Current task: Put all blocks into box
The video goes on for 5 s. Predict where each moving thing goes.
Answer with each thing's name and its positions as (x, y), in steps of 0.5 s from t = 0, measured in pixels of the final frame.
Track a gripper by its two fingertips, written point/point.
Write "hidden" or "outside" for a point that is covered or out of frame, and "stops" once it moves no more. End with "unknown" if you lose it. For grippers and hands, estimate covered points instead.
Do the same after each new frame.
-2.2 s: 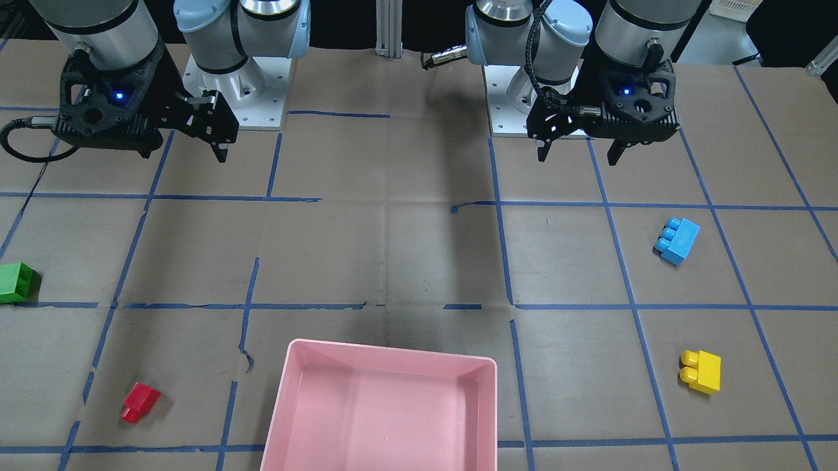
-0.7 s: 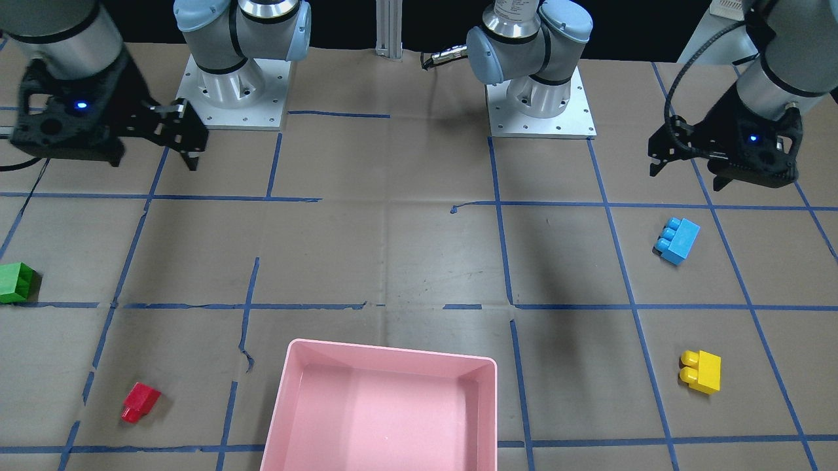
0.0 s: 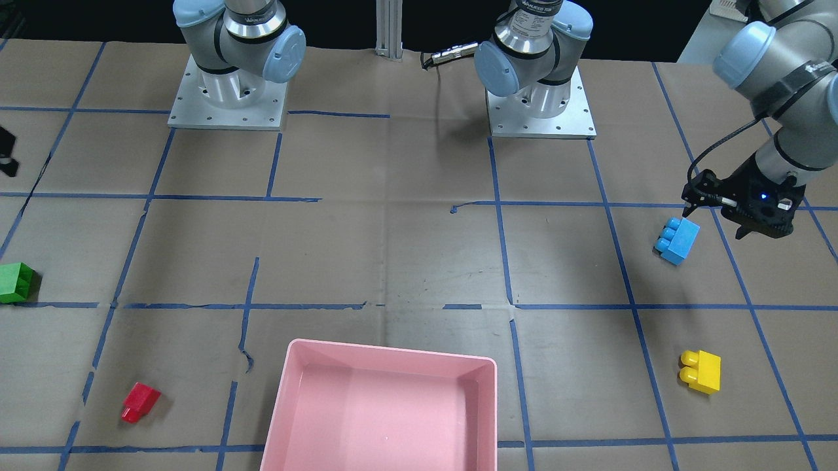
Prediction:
blue block: (677, 241) (677, 241) (676, 242) (677, 244) (676, 255) (649, 299) (615, 341) (543, 372) (470, 404) (427, 423) (427, 423)
robot's left gripper: (732, 235)/(684, 215) (716, 252)/(674, 228) (697, 257)/(660, 233) (684, 254)/(658, 237) (695, 255)/(668, 241) (698, 281)/(665, 266) (626, 350)/(588, 331) (495, 416)/(461, 391) (468, 435)/(431, 406) (580, 424)/(523, 392) (685, 385)/(631, 362)
robot's right gripper: (10, 174)/outside outside outside (17, 268)/outside (34, 275)/outside (35, 278)/outside (28, 282)/outside outside outside outside (145, 330)/(95, 330)

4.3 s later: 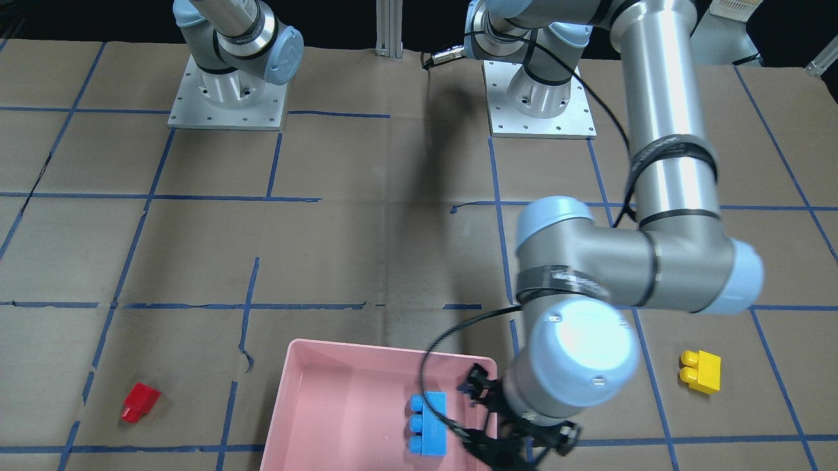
green block: hidden hidden (234, 374) (306, 398) (341, 408) stops
yellow block: (700, 372) (700, 372) (700, 372) (702, 371) (675, 384) (625, 409) (575, 434) (525, 439) (475, 440) (427, 441) (427, 441)
robot's left gripper: (530, 437)/(475, 401) (647, 396)/(593, 368) (722, 380)/(669, 361) (731, 373)/(682, 354) (717, 372)/(679, 357) (705, 382)/(671, 367) (613, 425)/(573, 406) (472, 446)/(435, 426) (470, 435)/(417, 407) (534, 364)/(475, 339) (590, 266)/(526, 252)
robot's right gripper: outside (70, 318)/(19, 319) (247, 358)/(200, 356) (332, 397)/(293, 394) (375, 398)/(329, 393) (366, 378)/(304, 371) (243, 388)/(174, 380) (164, 389)/(100, 383) (151, 394)/(97, 385) (159, 417)/(109, 408) (154, 415)/(124, 409)

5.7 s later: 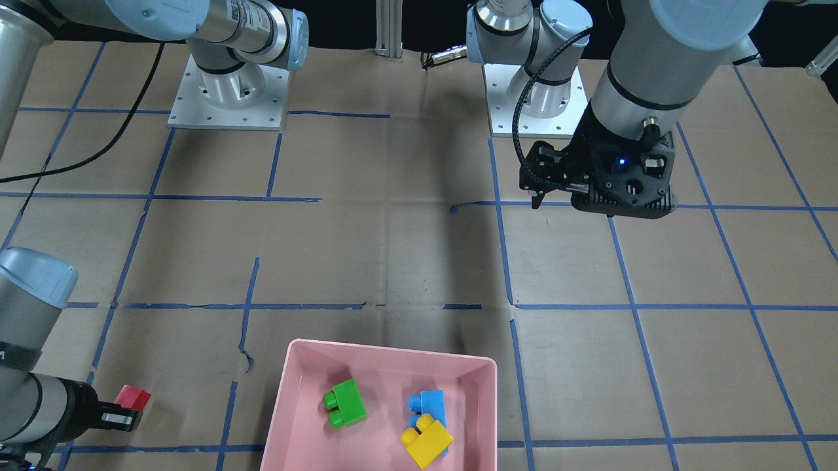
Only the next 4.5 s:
red block: (130, 403) (109, 385) hidden hidden hidden hidden (310, 417) stops
robot's left gripper: (604, 211)/(537, 204) (610, 197)/(542, 190) (610, 193)/(542, 186) (608, 193)/(540, 186) (614, 196)/(545, 189) (626, 195)/(557, 190) (630, 195)/(562, 190) stops
robot's right gripper: (136, 418)/(117, 414) (119, 404)/(97, 401) (231, 397)/(207, 394) (335, 416)/(313, 413) (353, 418)/(315, 413) (355, 396)/(294, 387) (280, 325)/(210, 318) (227, 222)/(158, 217) (233, 192)/(166, 188) (233, 193)/(166, 190)

